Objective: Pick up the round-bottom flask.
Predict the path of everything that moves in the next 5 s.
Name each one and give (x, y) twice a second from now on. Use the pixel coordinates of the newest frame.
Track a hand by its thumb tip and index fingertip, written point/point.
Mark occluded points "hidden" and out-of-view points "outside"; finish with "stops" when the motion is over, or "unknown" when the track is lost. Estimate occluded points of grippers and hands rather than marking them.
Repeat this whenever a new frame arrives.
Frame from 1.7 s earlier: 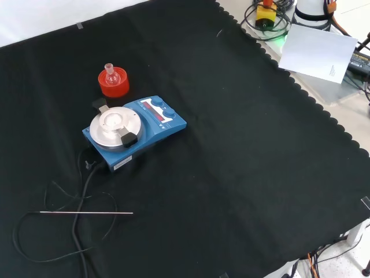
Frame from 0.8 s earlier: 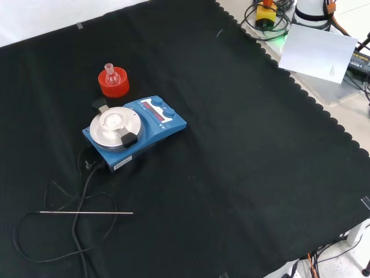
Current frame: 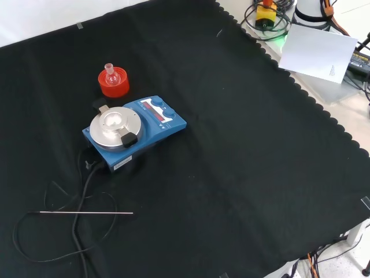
white robot hand: outside outside (139, 7)/(108, 0) (130, 13)/(101, 0) (129, 33)/(101, 22) (128, 51)/(102, 41) (131, 60)/(106, 52) (128, 65)/(104, 57) (126, 68)/(102, 58) (123, 70)/(100, 60) (121, 72)/(99, 62)

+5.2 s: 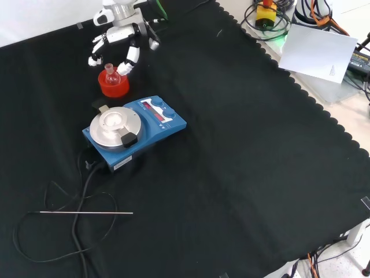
white robot hand: (121, 72)/(99, 63) (121, 73)/(108, 69) (118, 71)/(112, 69) (123, 72)/(107, 68) (128, 74)/(105, 70) (130, 78)/(107, 75) (129, 81)/(106, 79) (128, 83)/(106, 81) (128, 84)/(107, 82) (127, 85)/(108, 82) (125, 85)/(110, 81)

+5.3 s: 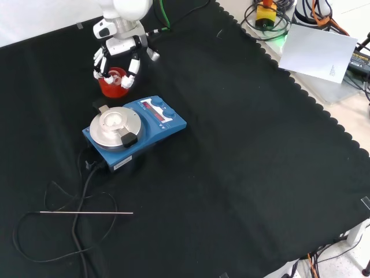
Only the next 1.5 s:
glass round-bottom flask: (114, 78) (114, 73) (113, 68) (112, 65)
white robot hand: (124, 85)/(111, 81) (123, 76)/(109, 72) (121, 68)/(108, 63) (120, 63)/(107, 58)

